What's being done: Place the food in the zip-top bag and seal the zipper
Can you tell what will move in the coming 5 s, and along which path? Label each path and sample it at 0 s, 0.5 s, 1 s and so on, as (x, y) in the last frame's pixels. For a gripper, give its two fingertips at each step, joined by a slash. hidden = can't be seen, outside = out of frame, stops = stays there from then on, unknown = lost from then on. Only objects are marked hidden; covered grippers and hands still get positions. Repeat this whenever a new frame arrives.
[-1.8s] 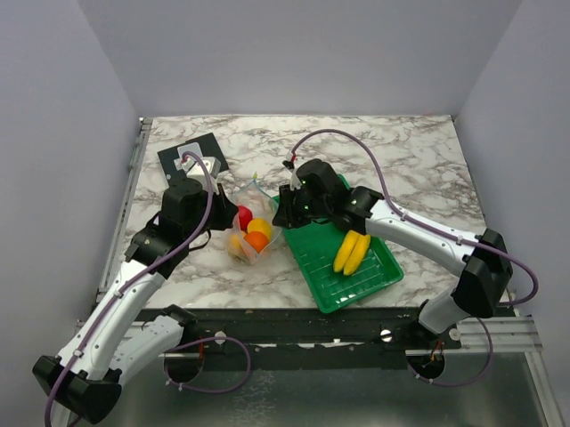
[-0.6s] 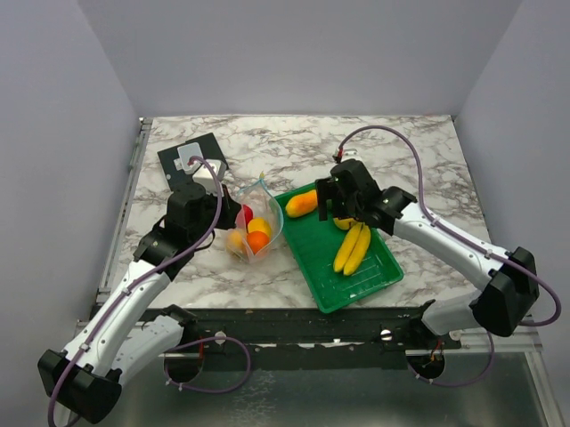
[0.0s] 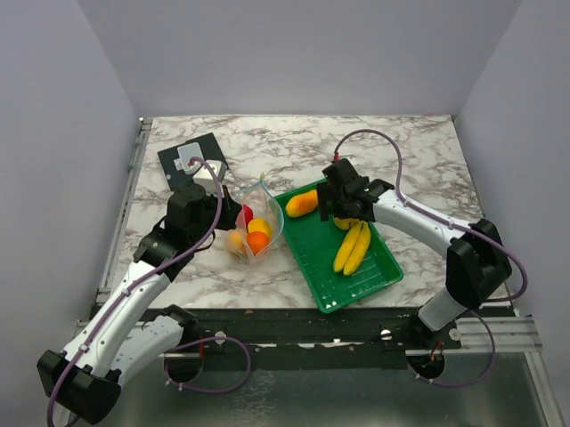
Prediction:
yellow apple: (345, 218) (343, 217) (336, 208) (330, 200) (321, 189) (299, 197) (274, 208) (256, 211) (252, 213) stops
robot's right gripper: (327, 213)/(357, 209) (329, 217)/(357, 212) (331, 215)/(351, 211) (328, 205)/(349, 202) (317, 187)/(337, 184) (298, 191)/(314, 184) (273, 212)/(286, 202) (253, 215)/(268, 204) (247, 215)/(263, 206) (242, 217)/(263, 205) (244, 212)/(268, 197)

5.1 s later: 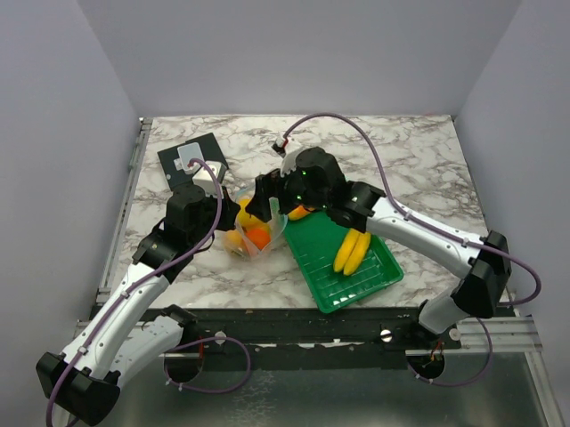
green avocado: hidden hidden hidden hidden (331, 198) (331, 198) (331, 198) (331, 198) (328, 195) (312, 193) (293, 193)
robot's right gripper: (247, 209)/(271, 194) (270, 195)/(300, 185) (297, 192)/(328, 189) (316, 188)/(341, 194) (325, 189)/(347, 201) (326, 188)/(347, 202) (326, 186)/(345, 199) (329, 191)/(341, 198) (327, 189)/(340, 195) (314, 183)/(326, 184) (296, 190)/(307, 186)

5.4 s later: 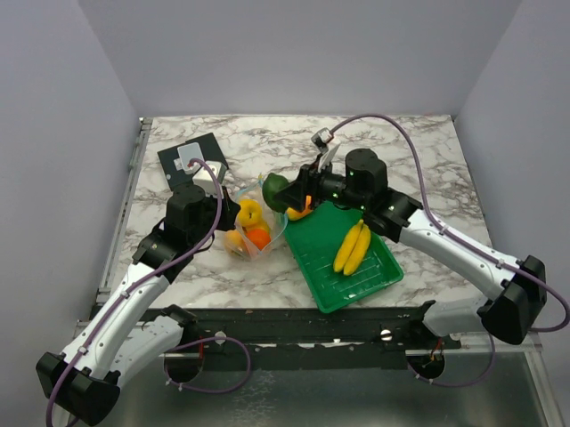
green avocado: (277, 192) (259, 210) (253, 223) (252, 227) (251, 226) (250, 226) (250, 226) (248, 224) (243, 223) (240, 227) (240, 229)
yellow lemon: (259, 229) (259, 229) hidden (259, 229) (259, 229) (259, 229) (259, 229) (262, 225) (268, 216) stops
pale orange peach: (235, 240) (235, 240) (235, 240) (235, 240) (235, 240) (235, 240) (235, 240) (238, 240) (249, 237) hidden hidden
robot's left gripper: (239, 205)/(239, 205) (239, 205)/(239, 205) (239, 205)/(239, 205) (239, 205)/(239, 205) (239, 205)/(239, 205) (239, 205)/(239, 205) (239, 205)/(239, 205) (234, 207)/(234, 207) (219, 210)/(220, 210) (217, 212)/(217, 212) (226, 217)/(226, 217)
robot's right gripper: (275, 195)/(285, 188) (257, 212)/(267, 204) (249, 226)/(260, 218) (244, 233)/(258, 221) (243, 227)/(261, 213) (260, 212)/(281, 201) (270, 215)/(285, 210) (277, 207)/(277, 207) (280, 191)/(280, 191) (278, 186)/(278, 186) (274, 205)/(274, 205)

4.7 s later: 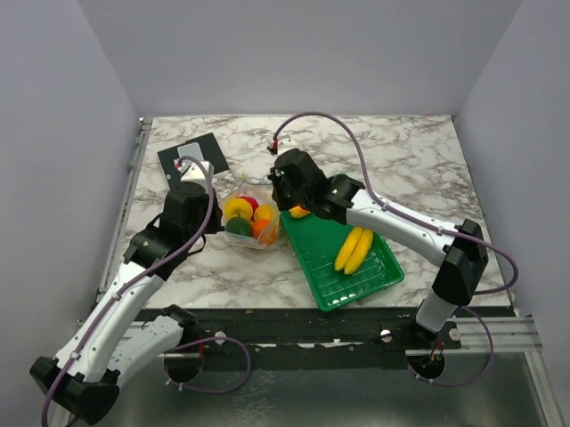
clear zip-top bag: (250, 216) (253, 213) (253, 202) (252, 207) (249, 210) (248, 213) stops
yellow apple: (238, 212) (250, 207) (252, 190) (250, 196) (250, 200) stops
green avocado: (239, 229) (241, 230) (240, 213) (240, 213) (239, 212) (238, 212) stops
robot's left gripper: (220, 211)/(220, 211) (227, 208)/(227, 208) (228, 192)/(228, 192) (231, 208)/(232, 208) (225, 187)/(225, 187) (225, 198)/(225, 198) (223, 199)/(223, 199) (225, 200)/(226, 200) stops
robot's right gripper: (275, 195)/(275, 195) (271, 202)/(271, 202) (264, 188)/(264, 188) (265, 208)/(265, 208) (262, 200)/(262, 200) (274, 204)/(274, 204) (270, 197)/(279, 194) (274, 188)/(296, 182) (294, 193)/(319, 193) (303, 195)/(327, 202) (299, 193)/(322, 206)

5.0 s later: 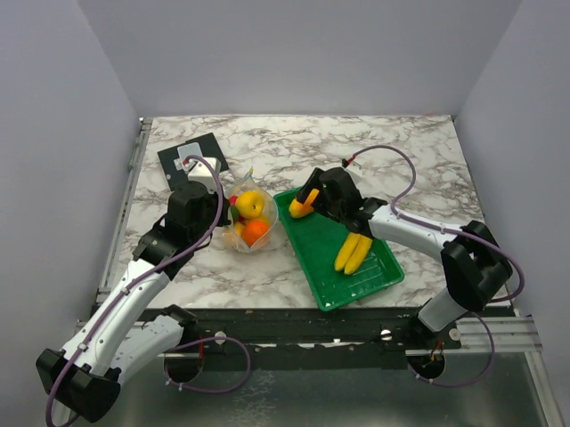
orange-yellow mango: (305, 204) (305, 204) (305, 204) (305, 204) (306, 204) (310, 200) (314, 193) (312, 183) (278, 194) (257, 205) (260, 212)
robot's right gripper: (299, 193)/(322, 206) (298, 196)/(317, 213) (299, 195)/(315, 214) (301, 196)/(315, 214) (306, 199)/(315, 210) (312, 201)/(322, 211) (312, 192)/(325, 198) (306, 188)/(319, 186) (274, 201)/(286, 192) (251, 210)/(263, 201) (255, 217)/(270, 209)

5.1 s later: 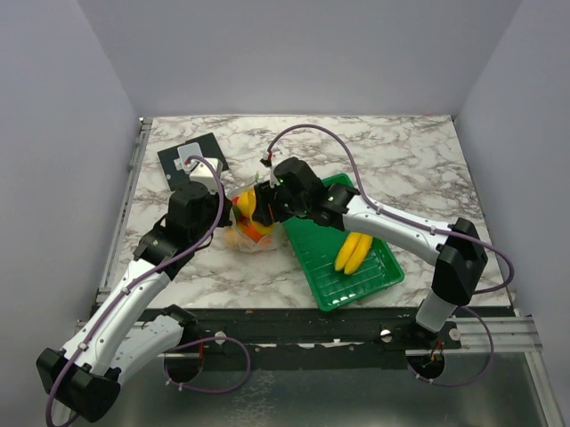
pair of yellow bananas: (354, 247) (354, 247) (354, 247) (354, 247) (354, 247) (354, 247) (354, 247) (353, 248) (351, 248) (346, 239) (341, 227)
robot's right gripper: (256, 216)/(271, 209) (253, 216)/(275, 206) (257, 207)/(281, 197) (282, 201)/(309, 194) (324, 223)/(349, 222) (345, 239)/(367, 243) (346, 237)/(377, 245) (343, 236)/(372, 248) (341, 240)/(366, 251) (343, 239)/(363, 249) (328, 207)/(348, 214)

